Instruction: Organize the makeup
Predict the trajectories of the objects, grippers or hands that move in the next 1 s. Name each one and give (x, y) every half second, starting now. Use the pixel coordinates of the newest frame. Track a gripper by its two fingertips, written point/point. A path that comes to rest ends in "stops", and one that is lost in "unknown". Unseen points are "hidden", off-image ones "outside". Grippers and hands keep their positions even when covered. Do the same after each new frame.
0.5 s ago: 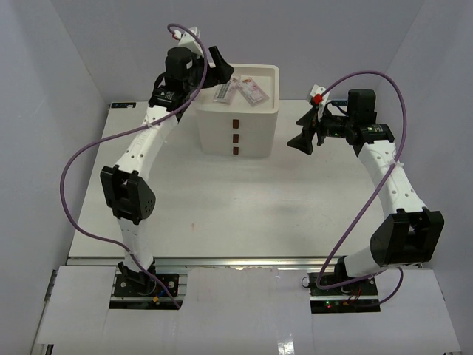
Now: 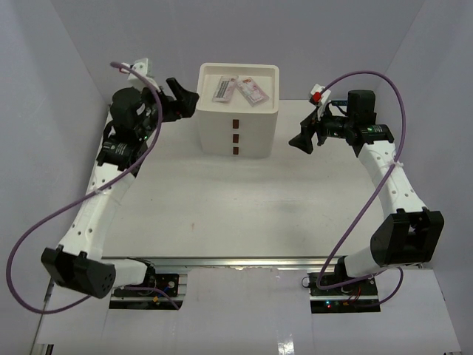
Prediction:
robot's left gripper: (173, 97)/(197, 94) (170, 138)/(191, 136) (173, 145)/(192, 144)
robot's right gripper: (289, 141)/(301, 124) (302, 142)/(322, 132) (316, 155)/(340, 147)

